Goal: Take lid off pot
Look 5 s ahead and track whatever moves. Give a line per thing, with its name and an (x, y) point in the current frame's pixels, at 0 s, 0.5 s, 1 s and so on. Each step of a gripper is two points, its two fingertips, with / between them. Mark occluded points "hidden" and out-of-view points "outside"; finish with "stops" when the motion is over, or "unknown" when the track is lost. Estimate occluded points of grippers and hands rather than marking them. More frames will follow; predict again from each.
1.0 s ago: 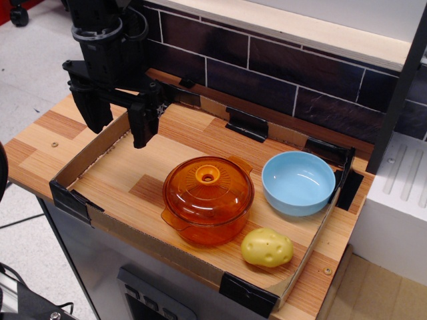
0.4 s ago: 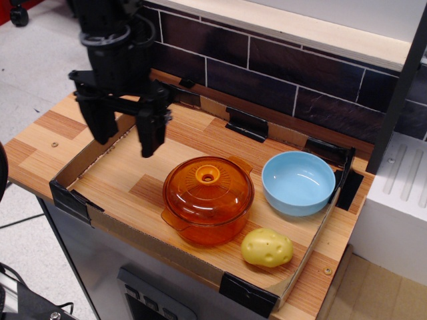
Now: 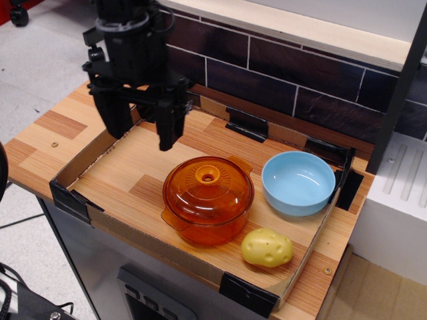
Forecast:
orange transparent pot lid: (209, 189) (209, 189) (209, 189) (209, 189) (209, 189) (204, 169) (194, 127) (178, 123) (162, 119) (163, 126) (167, 135)
black robot gripper: (119, 136)/(165, 149) (150, 143)/(201, 156) (167, 164)/(222, 178) (174, 174)/(221, 187) (180, 184)/(221, 197) (179, 166)/(212, 174) (170, 125)/(199, 127) (159, 121)/(185, 122) (148, 117)/(171, 117) (145, 123)/(176, 126) (139, 129)/(185, 135)

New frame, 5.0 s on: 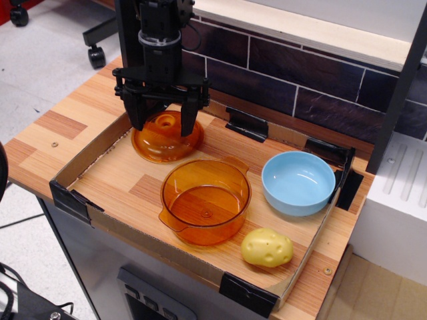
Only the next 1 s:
black robot gripper: (139, 129)/(185, 135) (135, 123)/(183, 130) (130, 113)/(180, 120)

